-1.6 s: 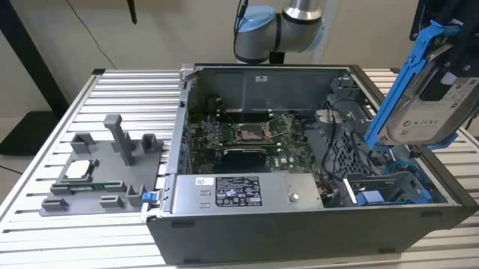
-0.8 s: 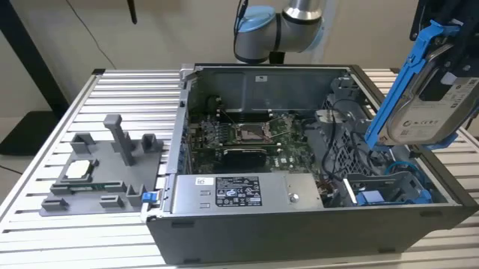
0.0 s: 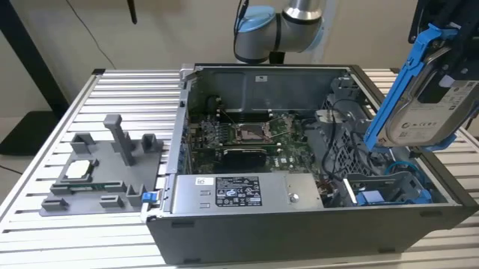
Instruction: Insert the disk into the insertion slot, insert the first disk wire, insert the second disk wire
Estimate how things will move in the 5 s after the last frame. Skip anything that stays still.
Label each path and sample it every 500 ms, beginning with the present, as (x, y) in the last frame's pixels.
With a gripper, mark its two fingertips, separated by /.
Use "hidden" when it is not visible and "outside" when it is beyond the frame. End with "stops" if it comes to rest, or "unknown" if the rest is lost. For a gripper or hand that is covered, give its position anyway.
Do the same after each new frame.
hard disk in blue caddy: (434, 93) (432, 97) (430, 100) (428, 103) (426, 106) (425, 107) (425, 108) (424, 109) (422, 112) (418, 116) (416, 118)
gripper: (420, 94)/(420, 94) (417, 98)/(417, 98) (414, 102)/(414, 102) (411, 106)/(411, 106) (410, 107)/(410, 107) (410, 107)/(410, 107) (410, 109)/(410, 109) (409, 110)/(409, 110) (407, 112)/(407, 112) (404, 116)/(404, 116) (401, 118)/(401, 118)

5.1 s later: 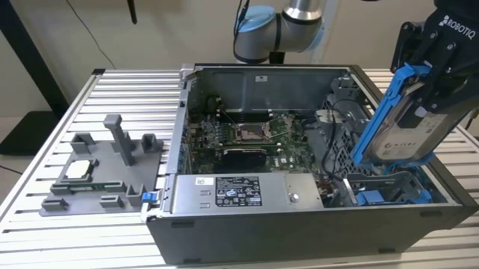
hard disk in blue caddy: (415, 119) (414, 123) (413, 128) (412, 134) (410, 140) (408, 145) (405, 149) (403, 152) (401, 155) (399, 158) (396, 162)
gripper: (400, 119)/(400, 119) (398, 122)/(398, 122) (399, 127)/(399, 127) (399, 133)/(399, 133) (398, 140)/(398, 140) (395, 144)/(395, 144) (393, 147)/(393, 147) (392, 149)/(392, 149) (390, 151)/(390, 151) (387, 155)/(387, 155) (384, 160)/(384, 160)

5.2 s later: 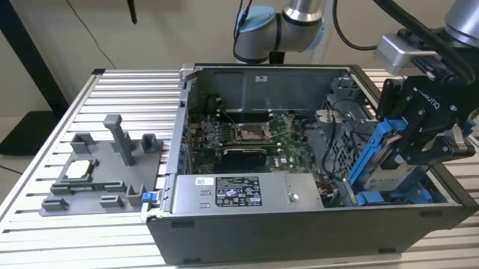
hard disk in blue caddy: (395, 164) (389, 172) (384, 180) (378, 188) (373, 194) stops
gripper: (383, 160)/(383, 160) (374, 133)/(404, 180) (374, 132)/(404, 179) (374, 128)/(403, 175) (377, 124)/(406, 171) (379, 120)/(406, 166) (380, 116)/(407, 163) (382, 114)/(409, 160) (382, 112)/(409, 157) stops

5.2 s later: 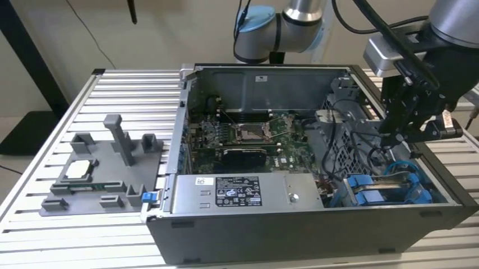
thin black disk cable: (379, 155) (379, 155) (379, 155) (379, 155) (379, 155) (379, 155) (379, 155) (379, 155) (382, 153) (385, 152) (389, 150)
gripper: (380, 112)/(406, 156) (380, 112)/(407, 157) (388, 139)/(388, 139) (388, 140)/(388, 140) (389, 143)/(389, 143) (391, 148)/(391, 148) (391, 152)/(391, 152) (393, 155)/(393, 155) (397, 159)/(397, 159) (400, 162)/(400, 162) (401, 165)/(401, 165)

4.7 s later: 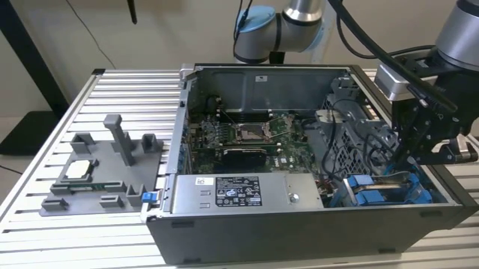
gripper: (401, 164)/(401, 164) (402, 166)/(402, 166) (402, 169)/(402, 169) (398, 171)/(398, 171) (398, 172)/(398, 172) (398, 173)/(398, 173) (396, 175)/(396, 175) (388, 148)/(414, 192) (391, 142)/(418, 186) (393, 136)/(421, 180) (394, 132)/(421, 175)

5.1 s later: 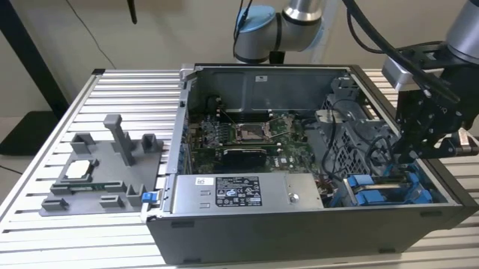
thin black disk cable: (391, 149) (391, 149) (391, 149) (391, 149) (391, 149) (391, 149) (391, 149) (390, 149) (388, 147) (386, 145) (384, 142)
gripper: (394, 131)/(421, 175) (396, 129)/(423, 172) (402, 128)/(430, 171) (407, 127)/(436, 170) (407, 125)/(434, 168) (414, 152)/(414, 152) (413, 152)/(413, 152) (413, 152)/(413, 152) (413, 148)/(413, 148) (409, 143)/(409, 143) (403, 140)/(403, 140)

